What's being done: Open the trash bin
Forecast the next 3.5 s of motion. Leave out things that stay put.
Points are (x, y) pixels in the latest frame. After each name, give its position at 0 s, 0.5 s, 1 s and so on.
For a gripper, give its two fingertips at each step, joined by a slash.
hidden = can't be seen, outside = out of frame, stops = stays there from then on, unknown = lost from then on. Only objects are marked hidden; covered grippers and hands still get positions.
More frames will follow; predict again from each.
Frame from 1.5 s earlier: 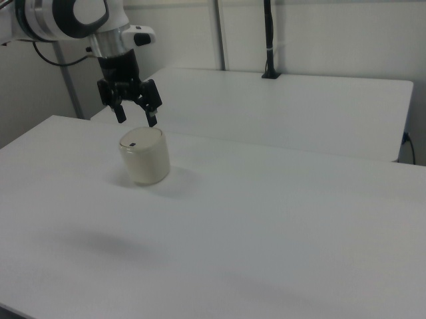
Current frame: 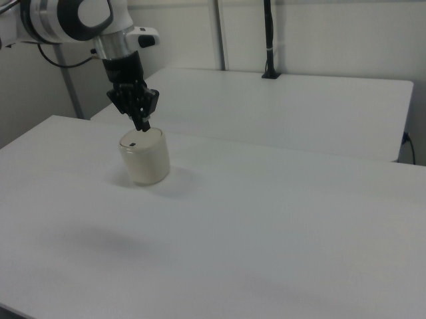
cream trash bin lid: (141, 138) (141, 138) (141, 138) (141, 138) (141, 138) (145, 125) (146, 120) (146, 120)
gripper: (148, 129)/(141, 128) (147, 130)/(147, 130) (137, 130)/(136, 130) (138, 137)/(138, 137) (137, 141)/(137, 141) (135, 129)/(135, 129) (141, 125)/(141, 125) (140, 127)/(136, 126)

